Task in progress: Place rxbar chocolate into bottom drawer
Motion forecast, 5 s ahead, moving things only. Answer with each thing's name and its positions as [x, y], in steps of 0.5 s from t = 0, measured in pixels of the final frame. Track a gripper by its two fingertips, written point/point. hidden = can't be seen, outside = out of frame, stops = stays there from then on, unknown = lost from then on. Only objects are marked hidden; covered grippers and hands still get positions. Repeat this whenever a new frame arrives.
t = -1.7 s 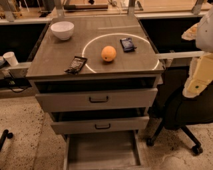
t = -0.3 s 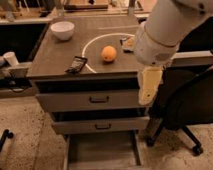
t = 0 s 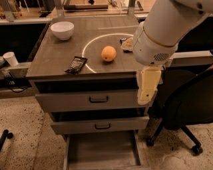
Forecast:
black rxbar chocolate bar: [76, 65] [76, 65] [76, 65] [76, 65] [76, 65] [76, 66] [76, 66] [76, 66] [73, 64] [70, 62] [71, 62]
robot gripper with yellow fingers: [121, 47]/[142, 103] [91, 56]/[123, 96] [71, 63]/[108, 95] [60, 66]/[99, 92] [58, 58]/[96, 78] [48, 59]/[87, 75] [46, 60]/[84, 73] [50, 60]/[83, 72] [57, 62]/[76, 69] [60, 63]/[71, 68] [61, 64]/[72, 69]

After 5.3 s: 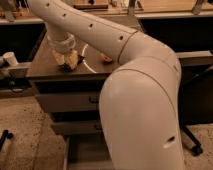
black rxbar chocolate bar: [71, 63] [72, 63] [72, 63] [72, 63] [72, 63] [72, 63] [72, 63] [71, 63] [69, 62] [68, 62] [64, 60]
robot gripper with yellow fingers: [62, 64]/[73, 69] [55, 60]/[82, 70] [48, 53]/[85, 68] [49, 51]/[84, 66] [50, 51]/[83, 67] [52, 52]/[83, 67] [59, 56]/[82, 66] [63, 58]/[79, 65] [65, 59]/[76, 64] [65, 59]/[75, 63] [61, 56]/[71, 62]

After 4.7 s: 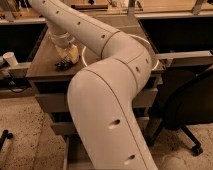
black rxbar chocolate bar: [68, 62] [63, 59] [56, 59] [53, 62] [58, 65] [72, 84] [82, 92] [88, 95] [89, 95] [103, 105] [108, 109]
robot gripper with yellow fingers: [65, 59]/[75, 63] [60, 55]/[70, 61] [56, 54]/[64, 63] [56, 55]/[63, 67] [61, 58]/[67, 70] [71, 75]/[74, 92] [80, 84]/[81, 101] [86, 88]/[86, 104] [88, 89]/[87, 105] [103, 98]/[100, 114] [108, 103]/[106, 118]

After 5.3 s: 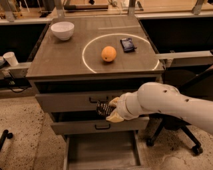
black rxbar chocolate bar: [109, 110] [120, 118] [128, 126] [128, 127] [127, 136] [126, 144] [126, 145] [127, 148] [127, 148] [123, 149] [119, 149]
robot gripper with yellow fingers: [109, 104]/[106, 119] [119, 112]/[116, 125] [128, 119]/[124, 132] [128, 121]/[124, 134] [127, 130]/[123, 142] [126, 138]/[123, 150] [127, 140]/[124, 151] [128, 142]/[125, 153] [128, 143]/[124, 153] [123, 144]/[120, 154] [119, 144]/[116, 154]

